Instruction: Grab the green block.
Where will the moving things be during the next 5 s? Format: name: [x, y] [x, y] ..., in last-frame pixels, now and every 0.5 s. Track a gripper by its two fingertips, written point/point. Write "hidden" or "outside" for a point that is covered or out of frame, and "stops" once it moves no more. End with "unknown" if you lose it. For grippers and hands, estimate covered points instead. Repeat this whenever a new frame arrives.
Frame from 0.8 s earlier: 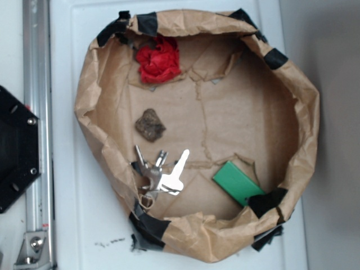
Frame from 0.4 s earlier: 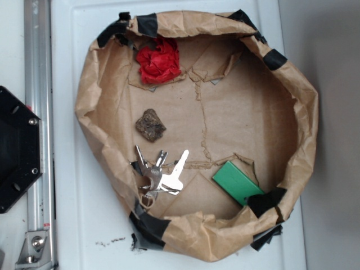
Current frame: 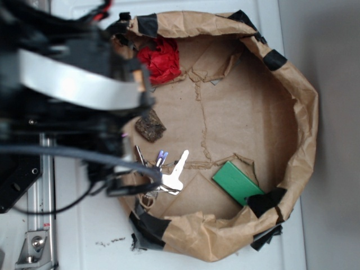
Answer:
green block: [240, 186] [240, 186] [240, 186] [240, 186] [240, 186] [242, 188] [244, 190] [244, 191] [247, 194] hidden hidden
robot gripper: [115, 160]/[124, 98] [158, 176]/[175, 122] [200, 191]/[227, 145] [218, 195]/[248, 156] [220, 192]/[250, 159] [224, 194]/[253, 163] [228, 198]/[256, 167] [227, 203]/[256, 171] [229, 207]/[258, 175] [233, 208]/[258, 179] [236, 207]/[256, 183]

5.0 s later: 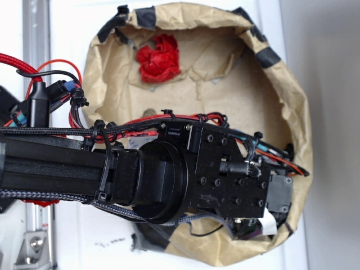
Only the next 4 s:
green block: hidden hidden [236, 167] [238, 144] hidden hidden hidden hidden [197, 137]
robot gripper: [236, 207]/[256, 183] [235, 205]/[253, 184] [225, 174]/[242, 154] [231, 156]/[246, 134] [224, 150]/[238, 127] [209, 153]/[223, 131] [207, 156]/[221, 129] [209, 157]/[222, 124] [212, 158]/[223, 120]

